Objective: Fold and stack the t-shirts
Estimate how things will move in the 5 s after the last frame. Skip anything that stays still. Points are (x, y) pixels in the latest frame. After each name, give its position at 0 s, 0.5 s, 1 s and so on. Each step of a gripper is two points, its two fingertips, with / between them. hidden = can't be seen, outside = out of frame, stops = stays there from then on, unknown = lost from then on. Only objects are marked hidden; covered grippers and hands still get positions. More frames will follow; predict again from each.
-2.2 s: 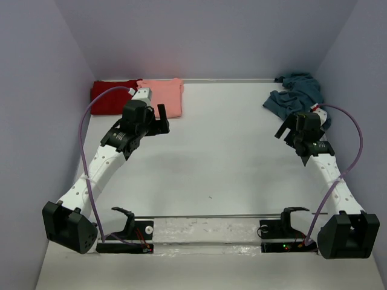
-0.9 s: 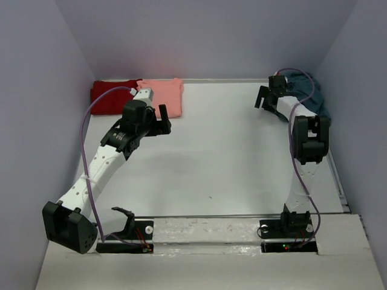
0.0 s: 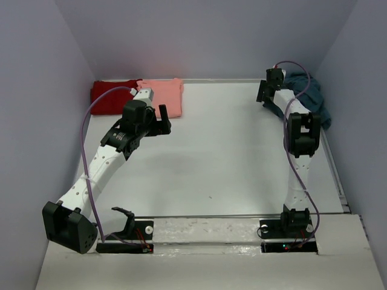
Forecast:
dark teal t-shirt: (299, 100) (257, 117) (216, 134) (185, 155) (195, 177) (203, 171) (212, 163) stops
right gripper: (258, 101)/(267, 103) (241, 104)/(247, 105) (224, 106)/(228, 108) (211, 112)/(213, 114) (221, 124)/(222, 126) (237, 116)/(239, 117) (242, 113)/(251, 114) (239, 152)/(253, 156) (230, 187)/(245, 193) (215, 198)/(227, 203) (212, 197)/(222, 202)

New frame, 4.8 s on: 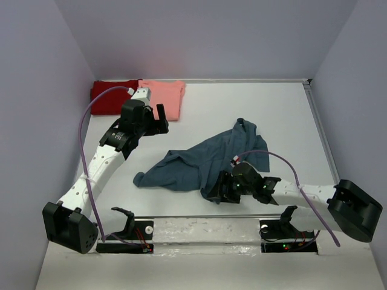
dark teal t-shirt: (212, 164) (212, 164) (212, 164) (212, 161) (210, 159) (211, 160) (213, 161) (215, 166) (214, 165) (213, 157) (219, 145)
left gripper: (146, 107)/(160, 105) (146, 107)/(160, 105) (146, 107)/(160, 105) (146, 107)/(160, 105) (146, 107)/(160, 105) (147, 107)/(161, 105) (147, 108)/(161, 105) (148, 108)/(162, 106) (148, 108)/(162, 106) (152, 109)/(166, 107) (157, 111)/(171, 110)
right gripper: (209, 196)/(220, 202) (216, 199)/(225, 203) (220, 201)/(222, 203) (224, 180)/(226, 182) (239, 155)/(241, 157) (244, 170)/(245, 172) (249, 184)/(250, 186) (249, 200)/(250, 202) (247, 190)/(249, 192) (238, 131)/(240, 133) (246, 85)/(248, 87)

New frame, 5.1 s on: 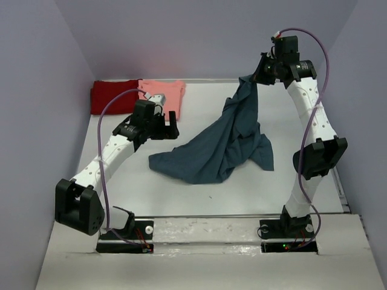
dark teal t-shirt: (221, 142) (227, 138) (226, 142) (226, 142) (226, 142) (226, 142) (225, 133) (221, 124) (211, 153) (204, 183) (205, 201)
left gripper: (158, 112)/(172, 111) (170, 122)/(183, 122) (172, 109)/(184, 109) (174, 121)/(183, 122) (175, 134)/(182, 134) (177, 144)/(180, 145) (169, 128)/(171, 128) (151, 106)/(153, 106) (119, 121)/(121, 122) (95, 134)/(98, 135) (114, 131)/(117, 132)
right gripper: (250, 79)/(252, 80) (254, 79)/(256, 80) (252, 92)/(254, 94) (252, 91)/(253, 93) (251, 91)/(253, 93) (250, 91)/(252, 92) (255, 85)/(257, 87) (266, 87)/(267, 89) (285, 143)/(286, 145) (303, 188)/(304, 191) (307, 176)/(308, 179)

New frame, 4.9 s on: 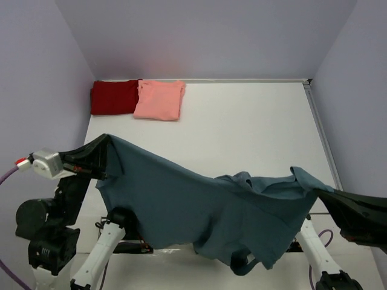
dark teal t-shirt: (206, 205) (199, 183) (201, 184) (201, 185) (200, 188) stops
left gripper: (106, 134)/(109, 135) (147, 118)/(149, 120) (176, 135)/(178, 135) (184, 137)/(188, 136) (160, 117)/(173, 115) (152, 127)/(166, 127) (152, 141)/(165, 139) (153, 140)/(164, 137) (154, 143)/(162, 139) (154, 148)/(160, 144) (154, 159)/(160, 156)
right gripper: (314, 189)/(315, 192) (276, 122)/(278, 124) (271, 126)/(272, 128) stops

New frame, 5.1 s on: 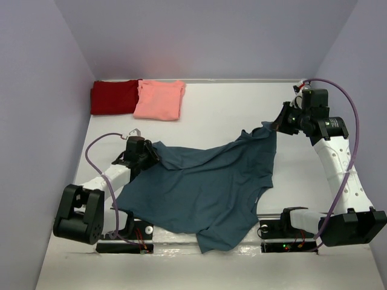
dark teal t-shirt: (200, 188) (200, 188) (200, 188) (200, 187) (198, 182) (198, 163) (209, 168) (226, 215) (225, 230) (206, 199) (208, 196)
left gripper: (154, 162)/(160, 159) (157, 161)/(161, 159) (158, 160)/(160, 159) (157, 148)/(158, 147) (155, 124)/(157, 123) (146, 104)/(148, 102) (116, 112)/(119, 111) (75, 150)/(79, 150) (77, 154)/(81, 154) (123, 131)/(125, 132) (140, 132)/(142, 133)
right gripper: (270, 126)/(271, 127) (270, 126)/(271, 127) (270, 126)/(271, 127) (269, 125)/(271, 127) (267, 117)/(269, 118) (273, 104)/(274, 106) (281, 101)/(282, 103) outside (357, 203)/(358, 206) (297, 135)/(297, 137) (284, 135)/(285, 137)

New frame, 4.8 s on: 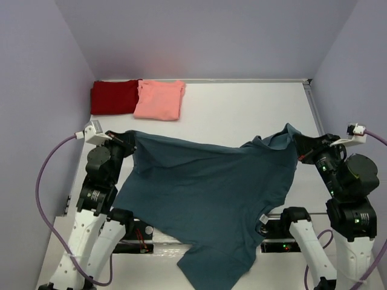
dark teal t-shirt: (209, 196) (206, 196) (204, 194) (205, 185) (206, 177) (207, 169) (207, 169) (205, 167) (208, 166) (229, 184) (257, 214)
left gripper: (132, 131)/(134, 132) (148, 133)/(150, 132) (159, 126)/(161, 125) (166, 112)/(168, 110) (173, 98)/(175, 97) (177, 92)/(179, 91) (176, 95)/(178, 94) (166, 99)/(168, 98) (142, 116)/(144, 116) (128, 134)/(131, 134) (125, 147)/(128, 148)
right gripper: (293, 135)/(294, 138) (276, 134)/(277, 136) (271, 129)/(272, 131) (271, 123)/(272, 124) (271, 118)/(273, 120) (274, 118)/(276, 120) (273, 119)/(275, 121) (269, 113)/(270, 115) (269, 99)/(270, 101) (293, 128)/(295, 131) (331, 188)/(332, 191)

